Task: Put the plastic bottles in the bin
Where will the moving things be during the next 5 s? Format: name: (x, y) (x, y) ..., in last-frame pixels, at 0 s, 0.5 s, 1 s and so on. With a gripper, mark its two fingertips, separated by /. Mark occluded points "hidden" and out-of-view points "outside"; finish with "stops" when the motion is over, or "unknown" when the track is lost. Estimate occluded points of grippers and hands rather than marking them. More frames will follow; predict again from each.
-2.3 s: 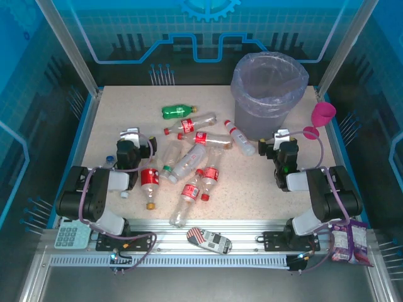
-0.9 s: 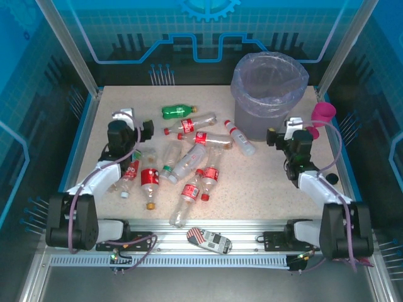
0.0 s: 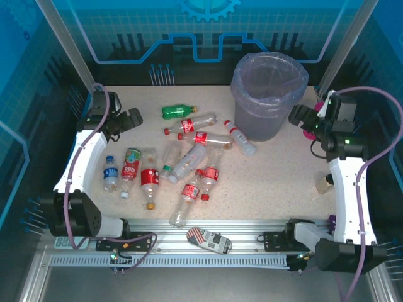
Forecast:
blue-label water bottle: (111, 174) (111, 174) (111, 174) (113, 173) (110, 157) (159, 116) (190, 109) (194, 109) (203, 102) (239, 84) (267, 71)
robot's left gripper: (115, 128)/(136, 119) (91, 161)/(113, 149) (100, 172)/(120, 164) (107, 174)/(120, 168) (104, 156)/(116, 150) (155, 115)/(162, 108) (188, 108)/(192, 100) (193, 108)/(196, 100) (186, 110)/(189, 94) (141, 121)/(158, 110) (122, 158)/(143, 149)
robot's right gripper: (296, 113)/(319, 123) (286, 88)/(306, 99) (285, 79)/(304, 89) (286, 81)/(305, 90) (278, 83)/(298, 90) (218, 105)/(234, 100) (189, 130)/(203, 127) (190, 125)/(201, 122) (199, 119)/(210, 115) (260, 72)/(275, 72) (260, 87)/(273, 87)

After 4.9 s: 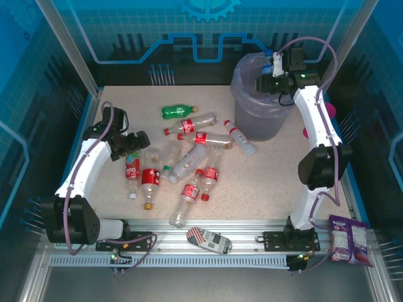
bottle with red and green label: (133, 172) (133, 172) (133, 172) (133, 172) (133, 172) (141, 145) (179, 124) (192, 120) (208, 99) (224, 78) (252, 72)
robot's left gripper: (124, 153)/(145, 144) (119, 170)/(140, 162) (120, 171)/(141, 164) (119, 173)/(140, 165) (126, 172)/(140, 167) (128, 141)/(140, 137) (179, 119)/(187, 121) (192, 121)/(199, 124) (191, 119)/(203, 124) (151, 120)/(167, 120) (136, 149)/(156, 146)
robot's right gripper: (260, 86)/(273, 86) (257, 90)/(270, 90) (256, 88)/(272, 88) (257, 78)/(274, 77) (259, 84)/(277, 83) (250, 94)/(267, 93) (202, 106)/(216, 105) (190, 106)/(203, 107) (193, 105)/(203, 106) (218, 67)/(229, 66) (270, 38)/(285, 38)

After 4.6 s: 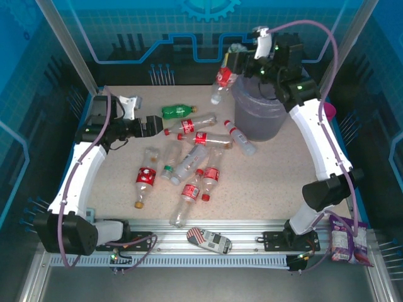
bottle with red and green label: (227, 74) (259, 72) (276, 78) (270, 93) (263, 102) (258, 107) hidden hidden hidden (258, 107) hidden
red-label bottle with yellow cap: (145, 177) (145, 177) (145, 177) (145, 177) (145, 177) (146, 177) (146, 172) (156, 149) (170, 135) (182, 134) (193, 115)
robot's left gripper: (145, 126)/(163, 124) (135, 154)/(156, 151) (134, 163)/(155, 161) (136, 165)/(154, 164) (139, 165)/(155, 164) (141, 165)/(156, 164) (143, 167)/(156, 166) (149, 129)/(162, 131) (178, 124)/(188, 130) (184, 120)/(194, 126) (177, 117)/(194, 127)
robot's right gripper: (227, 57)/(239, 56) (278, 41)/(293, 42) (271, 65)/(284, 66) (264, 84)/(276, 84) (261, 88)/(278, 87) (267, 72)/(287, 72) (265, 97)/(285, 99) (220, 107)/(235, 103) (188, 112)/(200, 108) (183, 112)/(192, 110) (190, 99)/(199, 97)

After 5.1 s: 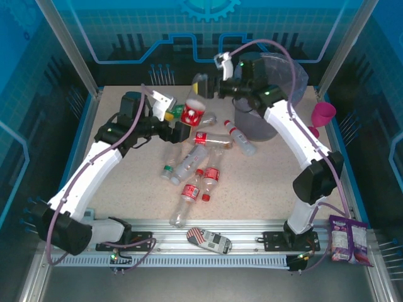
red-label bottle with yellow cap: (195, 110) (249, 57) (275, 62) (267, 83) (263, 98) (263, 102) (264, 103) (264, 103) (264, 103) (264, 103) hidden
cola bottle with red cap: (187, 199) (187, 199) (187, 199) (187, 199) (187, 199) (188, 199) (189, 198) (191, 191) (202, 151) (213, 117) (217, 112)
robot's left gripper: (174, 118)/(191, 128) (166, 141)/(184, 145) (163, 156)/(180, 159) (167, 174)/(184, 176) (174, 192)/(191, 193) (179, 198)/(196, 201) (181, 201)/(195, 204) (184, 195)/(196, 197) (194, 157)/(205, 159) (209, 119)/(220, 122) (214, 116)/(223, 119)
robot's right gripper: (195, 88)/(204, 85) (255, 38)/(268, 38) (276, 41)/(292, 44) (264, 69)/(278, 71) (253, 80)/(266, 82) (255, 73)/(274, 76) (266, 66)/(288, 68) (266, 77)/(288, 80) (255, 84)/(274, 84) (225, 98)/(241, 97) (213, 98)/(224, 99)

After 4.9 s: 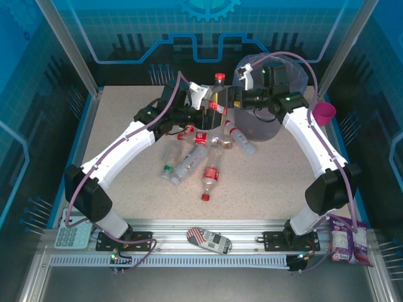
cola bottle with red cap: (217, 112) (218, 113) (235, 86) (269, 66) (265, 77) (258, 87) (257, 93) (256, 96) (258, 99) stops
robot's left gripper: (213, 116)/(222, 119) (213, 116)/(224, 119) (188, 117)/(205, 119) (169, 131)/(188, 130) (166, 139)/(183, 139) (166, 143)/(183, 143) (170, 147)/(187, 147) (161, 146)/(180, 146) (157, 151)/(176, 151) (160, 162)/(178, 163) (164, 162)/(176, 162)
robot's right gripper: (214, 99)/(225, 100) (214, 97)/(221, 98) (229, 74)/(237, 74) (280, 42)/(290, 46) (270, 61)/(278, 66) (252, 77)/(260, 81) (245, 82)/(260, 87) (254, 69)/(273, 74) (263, 89)/(283, 93) (262, 97)/(281, 102) (262, 98)/(280, 104)

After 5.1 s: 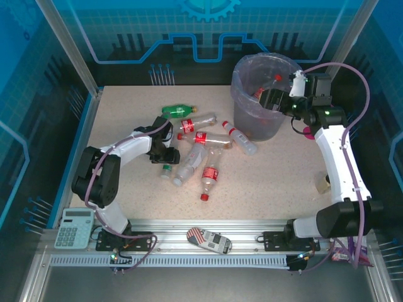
clear bottle with green neck band: (170, 158) (174, 140) (189, 129) (195, 131) (200, 123) (226, 85) (255, 70) (261, 77) (255, 89) (253, 99) (252, 107)
robot's left gripper: (164, 161)/(175, 162) (166, 142)/(178, 142) (186, 130)/(196, 133) (192, 132)/(201, 135) (190, 128)/(206, 134) (169, 131)/(185, 135) (174, 152)/(192, 157) (176, 156)/(193, 163) (178, 162)/(193, 169) stops
robot's right gripper: (262, 98)/(281, 103) (244, 97)/(262, 99) (198, 112)/(212, 114) (193, 114)/(203, 116) (195, 113)/(203, 115) (223, 71)/(231, 72) (278, 46)/(287, 49) (262, 67)/(271, 71) (249, 82)/(259, 85) (246, 83)/(262, 87) (265, 64)/(285, 68)

